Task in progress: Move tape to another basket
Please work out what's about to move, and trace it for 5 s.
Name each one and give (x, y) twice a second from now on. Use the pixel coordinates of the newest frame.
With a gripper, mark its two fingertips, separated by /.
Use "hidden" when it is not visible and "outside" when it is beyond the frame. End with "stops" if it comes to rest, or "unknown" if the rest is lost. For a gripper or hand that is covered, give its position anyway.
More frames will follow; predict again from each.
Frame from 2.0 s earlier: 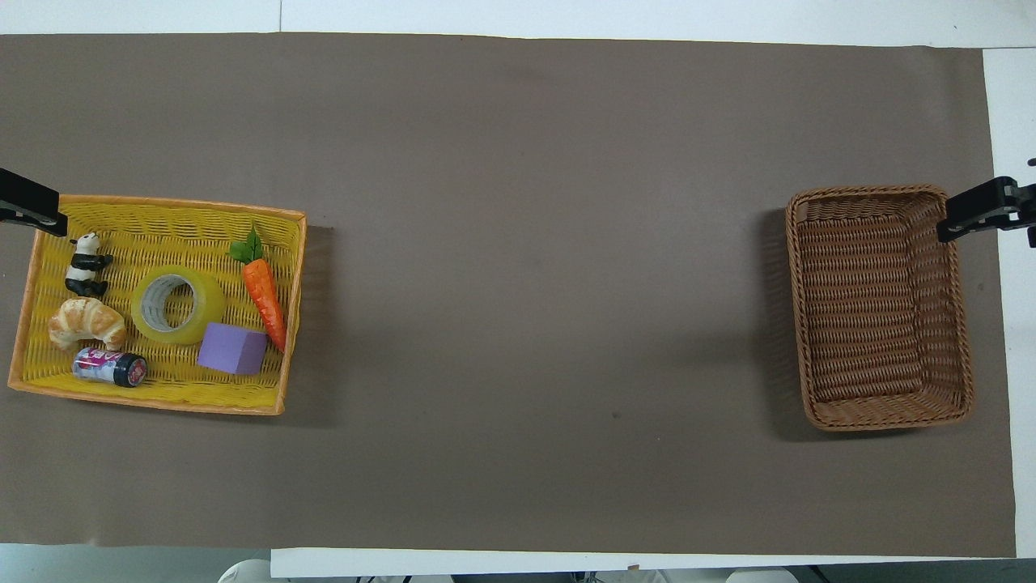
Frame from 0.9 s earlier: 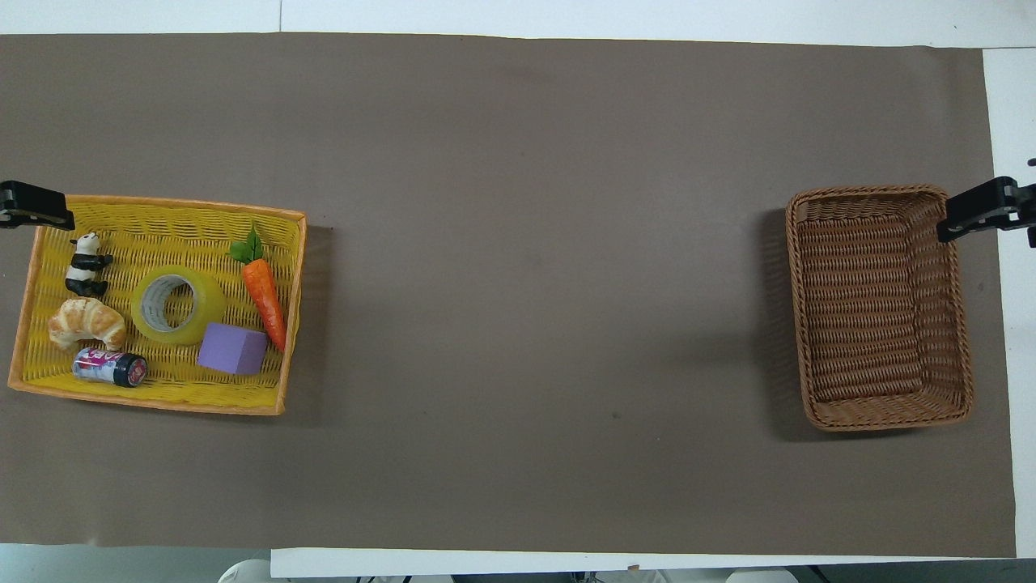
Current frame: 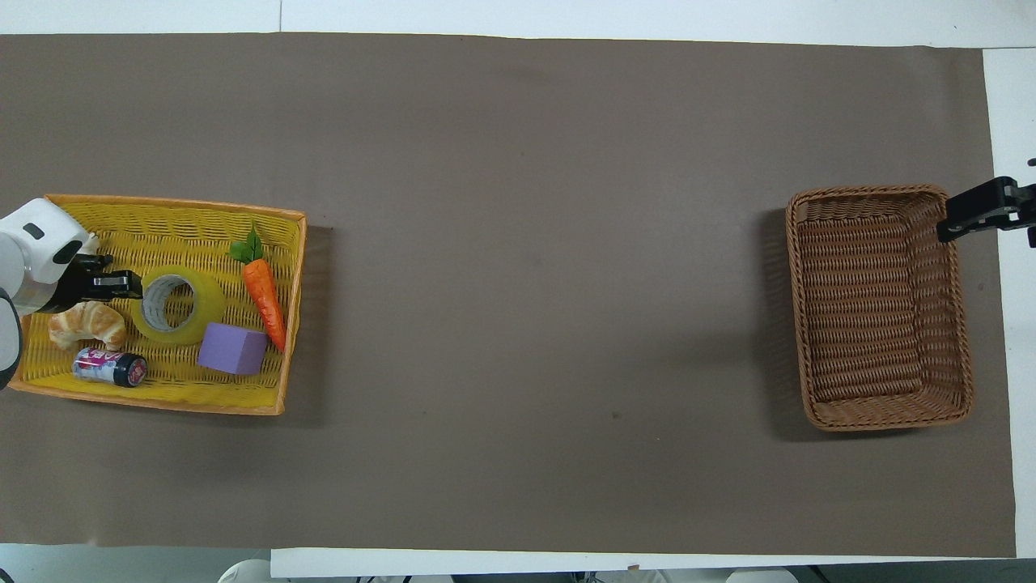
yellow tape roll: (176, 304) (176, 304) (177, 307) (175, 301) (216, 243) (385, 236) (420, 253) (440, 262) stops
robot's left gripper: (129, 291)/(97, 295) (152, 304)/(118, 307) (168, 320)/(137, 324) (155, 318)/(141, 319) (160, 229)/(142, 232) (396, 270)/(378, 273) (407, 273)/(390, 277) stops
robot's right gripper: (1030, 237)/(944, 232) (1030, 237)/(944, 232) (1030, 237)/(944, 232) (1030, 237)/(944, 232) (1030, 237)/(944, 232) outside/(973, 241) (875, 238)/(830, 233) (661, 208)/(629, 191) (522, 244)/(484, 222) (495, 254)/(457, 229) (494, 255)/(459, 232)

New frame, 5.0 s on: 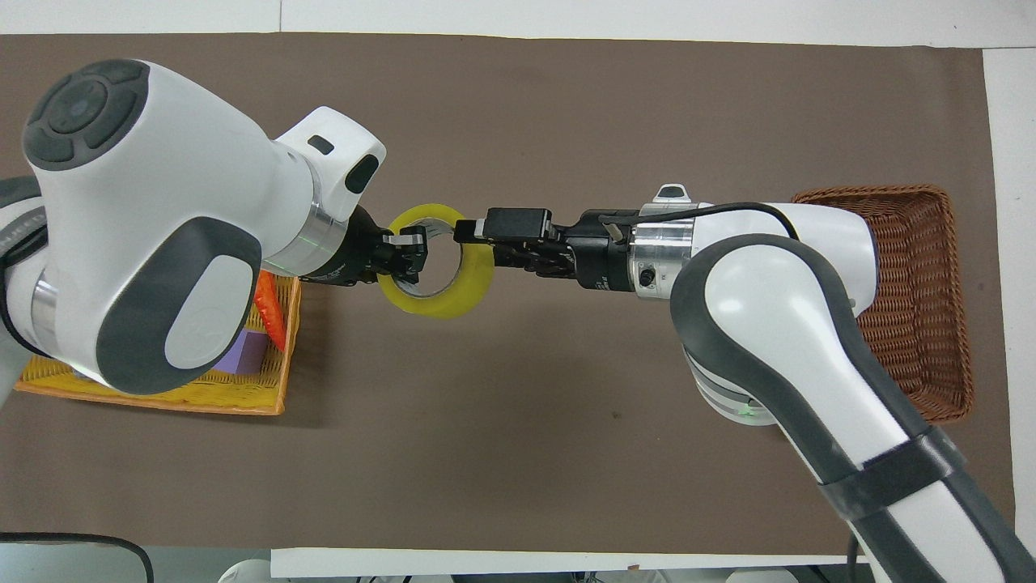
yellow tape roll: (435, 261) (432, 262) (428, 266) (481, 254) (708, 244) (890, 297) (899, 318) (879, 319) stops
robot's left gripper: (406, 272)/(388, 276) (402, 275)/(385, 279) (406, 273)/(382, 278) (331, 227)/(254, 253) (66, 201)/outside (6, 215)/outside (3, 214)/outside (37, 214)/outside (31, 221)/outside (36, 230)/outside (35, 230)/outside
robot's right gripper: (493, 255)/(459, 232) (478, 253)/(456, 239) (476, 254)/(454, 240) (500, 249)/(479, 235) (753, 228)/(747, 213) (948, 294)/(950, 289) (928, 300)/(927, 298) (905, 304)/(903, 304) (901, 301)/(896, 301) (955, 281)/(931, 293) (1018, 242)/(964, 265)

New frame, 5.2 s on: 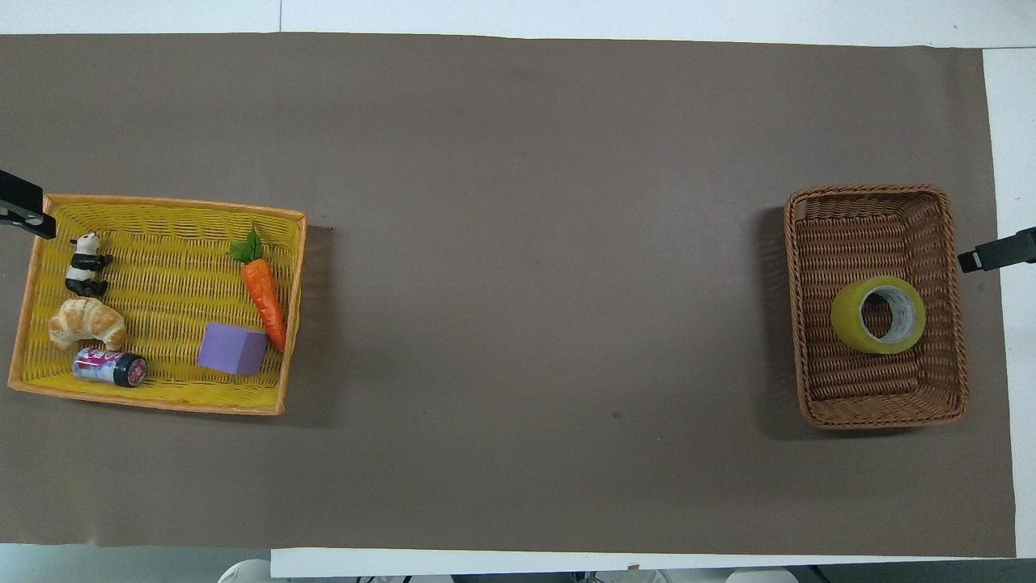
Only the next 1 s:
robot's right gripper: (1029, 246)/(965, 262) outside/(976, 254) outside/(985, 254)

